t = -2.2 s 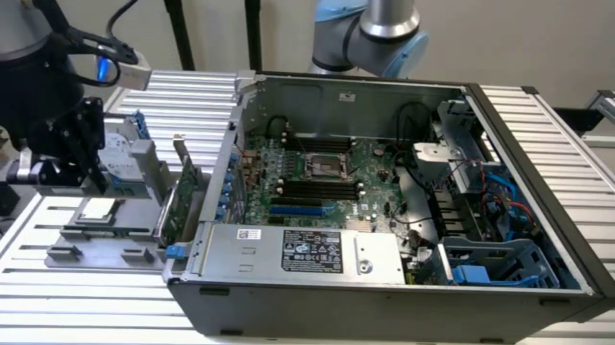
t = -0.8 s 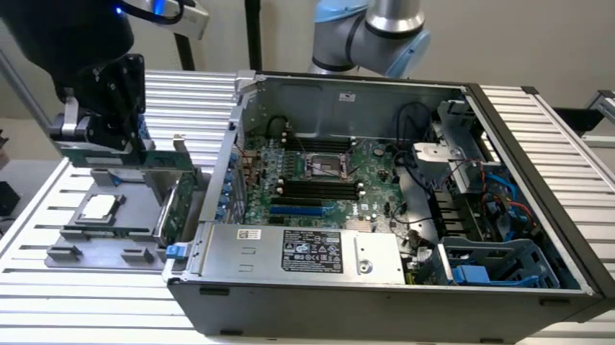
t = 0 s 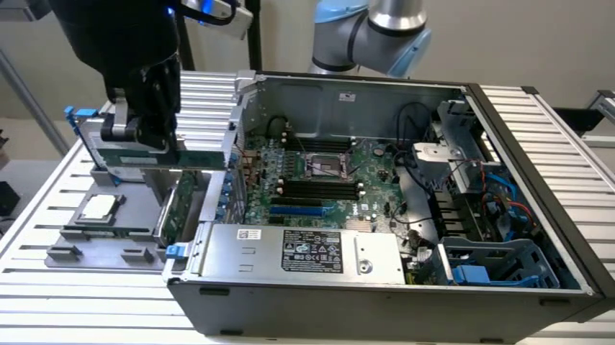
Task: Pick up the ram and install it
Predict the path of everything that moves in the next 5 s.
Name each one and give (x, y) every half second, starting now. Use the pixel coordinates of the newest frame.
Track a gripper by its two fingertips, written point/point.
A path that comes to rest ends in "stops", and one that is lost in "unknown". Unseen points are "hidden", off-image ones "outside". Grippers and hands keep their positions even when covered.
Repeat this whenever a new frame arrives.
green RAM stick: (162, 159) (184, 160) (205, 160) (226, 161) (249, 161) (268, 164) (286, 163) (298, 160) (304, 152) (309, 145) (312, 138)
gripper: (173, 158)/(173, 158) (194, 158)/(194, 158) (215, 159)/(215, 159) (236, 160)/(236, 160) (257, 161)/(257, 161) (278, 164)/(278, 164) (297, 164)/(297, 164) (313, 161)/(313, 161) (318, 154)/(318, 154) (318, 145)/(318, 145) (318, 138)/(318, 138)

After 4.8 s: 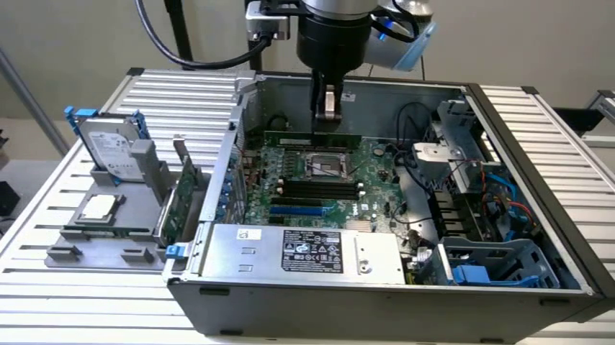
green RAM stick: (312, 140) (313, 135) (315, 129) (318, 130) (320, 130) (320, 130) (320, 130) (320, 130) (320, 131) (320, 133) (320, 138)
gripper: (318, 141)/(318, 141) (318, 134)/(318, 134) (320, 129)/(320, 129) (325, 130)/(325, 130) (325, 130)/(325, 130) (325, 130)/(325, 130) (325, 130)/(325, 130) (325, 130)/(325, 130) (325, 130)/(325, 130) (325, 133)/(325, 133) (325, 138)/(325, 138)

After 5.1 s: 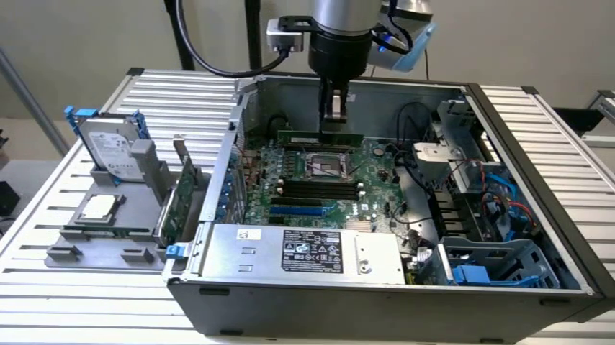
green RAM stick: (320, 139) (321, 145) (323, 151) (324, 157) (326, 163) (327, 169) (325, 173) (325, 177) (324, 180) (323, 183) (322, 185)
gripper: (325, 139)/(325, 139) (325, 144)/(325, 144) (326, 150)/(326, 150) (328, 156)/(328, 156) (329, 163)/(329, 163) (330, 168)/(330, 168) (330, 172)/(330, 172) (329, 176)/(329, 176) (329, 180)/(329, 180) (327, 183)/(327, 183) (326, 186)/(326, 186)

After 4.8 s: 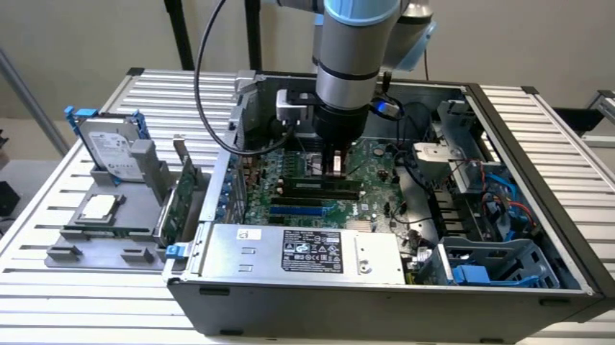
gripper: (326, 185)/(326, 185) (326, 186)/(326, 186) (326, 185)/(326, 185) (326, 186)/(326, 186) (326, 186)/(326, 186) (326, 186)/(326, 186) (326, 187)/(326, 187) (326, 187)/(326, 187) (325, 188)/(325, 188) (325, 167)/(328, 203) (325, 163)/(328, 199)

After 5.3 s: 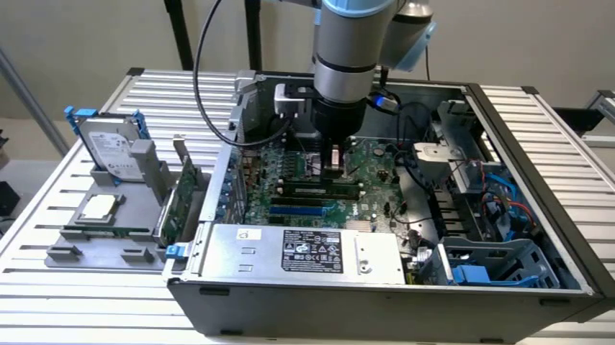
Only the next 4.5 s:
gripper: (325, 158)/(328, 194) (325, 179)/(325, 179) (325, 179)/(325, 179) (325, 179)/(325, 179) (325, 179)/(325, 179) (325, 179)/(325, 179) (324, 180)/(324, 180) (324, 182)/(324, 182) stops

